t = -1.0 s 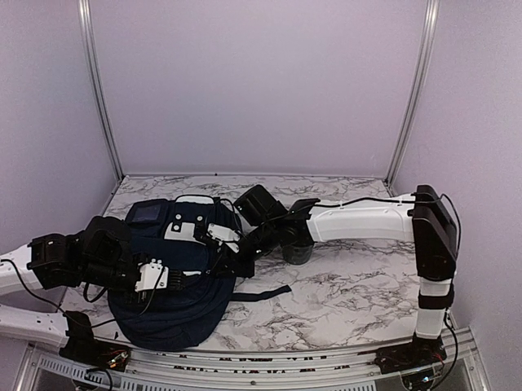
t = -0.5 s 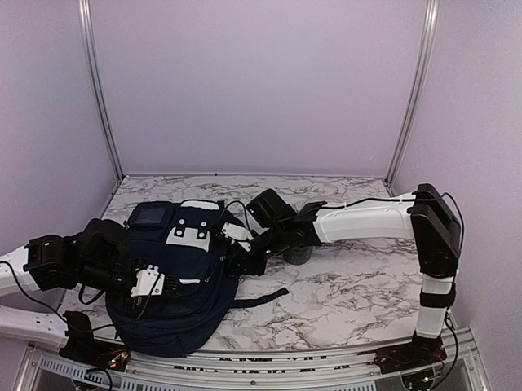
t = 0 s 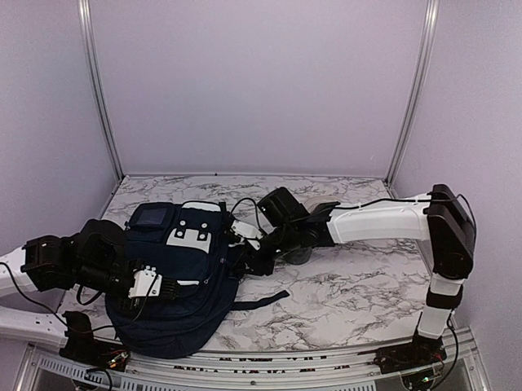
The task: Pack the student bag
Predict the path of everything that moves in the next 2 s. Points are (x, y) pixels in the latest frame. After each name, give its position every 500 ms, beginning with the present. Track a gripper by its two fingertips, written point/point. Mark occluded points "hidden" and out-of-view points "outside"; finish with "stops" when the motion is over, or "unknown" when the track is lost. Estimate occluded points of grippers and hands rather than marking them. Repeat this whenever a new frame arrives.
robot's left gripper: (171, 298)/(171, 299) (168, 298)/(168, 299) (175, 268)/(173, 302) (136, 178)/(164, 191) (97, 209)/(125, 200)
robot's right gripper: (234, 272)/(237, 263) (215, 271)/(215, 257) (222, 264)/(224, 247) (337, 169)/(359, 168) (369, 200)/(393, 207)

